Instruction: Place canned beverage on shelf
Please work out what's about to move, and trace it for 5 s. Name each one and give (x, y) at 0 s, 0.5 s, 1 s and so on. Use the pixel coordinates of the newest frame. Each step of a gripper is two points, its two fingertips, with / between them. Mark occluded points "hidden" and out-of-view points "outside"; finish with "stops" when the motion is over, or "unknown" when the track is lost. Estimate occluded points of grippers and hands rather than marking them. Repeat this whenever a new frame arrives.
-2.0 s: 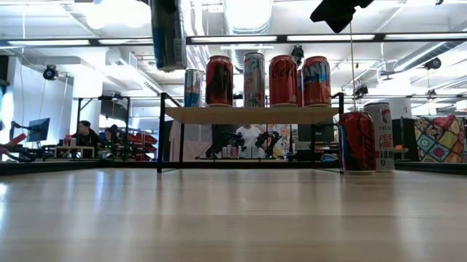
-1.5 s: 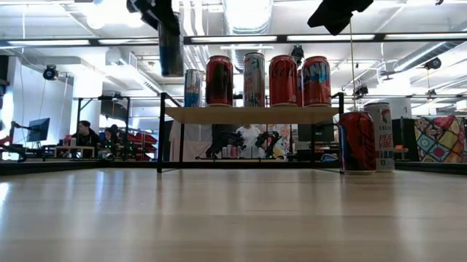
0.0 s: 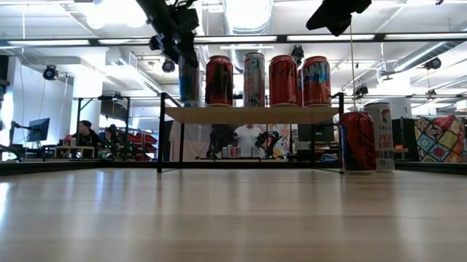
robot's left gripper: (186, 68)/(193, 66) (184, 70)/(192, 68) (185, 75)/(193, 74) (185, 78)/(193, 76) (183, 78)/(193, 76) (179, 70)/(191, 67) (170, 35)/(183, 29) outside outside outside outside
robot's right gripper: (309, 26)/(309, 26) (309, 26)/(309, 26) (309, 26)/(309, 26) (309, 26)/(309, 26) (309, 26)/(309, 26) (309, 26)/(309, 26) (309, 26)/(309, 26) (303, 22)/(303, 22) (305, 19)/(305, 19) (341, 45)/(341, 46) (382, 69)/(382, 69)

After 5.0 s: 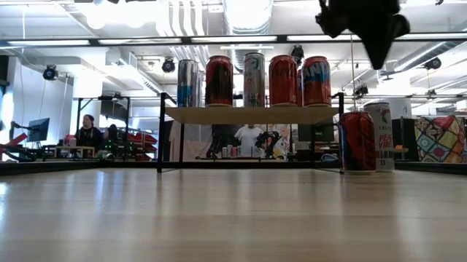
red soda can with black lettering: (358, 143) (358, 143) (358, 143) (358, 143) (358, 143) (357, 143) (353, 137) (342, 109) (332, 81) (310, 41) (280, 18)
robot's right gripper: (382, 69)/(382, 69) (375, 85)/(375, 85) (362, 88)/(363, 88) (353, 95)/(363, 96) (352, 110)/(369, 108) (344, 123)/(361, 121) (344, 133)/(361, 131) (345, 133)/(360, 131) (335, 94)/(348, 102) (306, 8)/(315, 32) outside/(286, 10)

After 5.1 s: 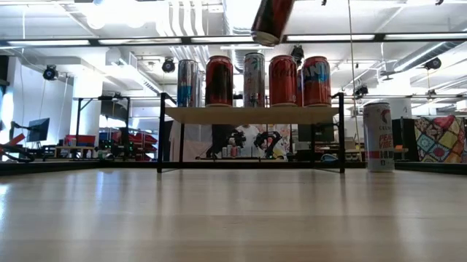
red soda can with black lettering: (274, 14) (265, 12) (279, 32) (278, 44) (278, 51) (279, 55) (279, 61) (279, 66) (278, 69) (277, 73) (277, 75)
robot's right gripper: outside/(280, 7) (262, 5)/(271, 9) (274, 25)/(284, 26) (276, 39)/(284, 38) (275, 43)/(284, 44) (276, 45)/(284, 46) (276, 51)/(284, 52) (276, 56)/(284, 57) (274, 58)/(282, 58) (272, 62)/(280, 63) (273, 66)/(280, 67)

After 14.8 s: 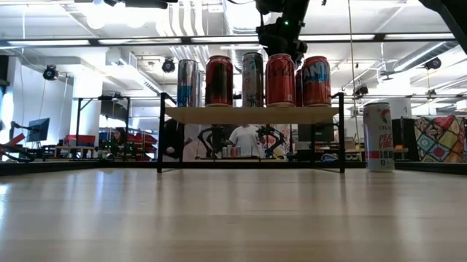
robot's right gripper: (272, 76)/(282, 76) (272, 77)/(281, 76) (272, 77)/(282, 76) (274, 77)/(281, 77) (273, 77)/(279, 76) (273, 77)/(280, 76) (272, 77)/(280, 76) (272, 76)/(280, 75) (270, 63)/(279, 63) (265, 32)/(272, 36) outside/(263, 5)

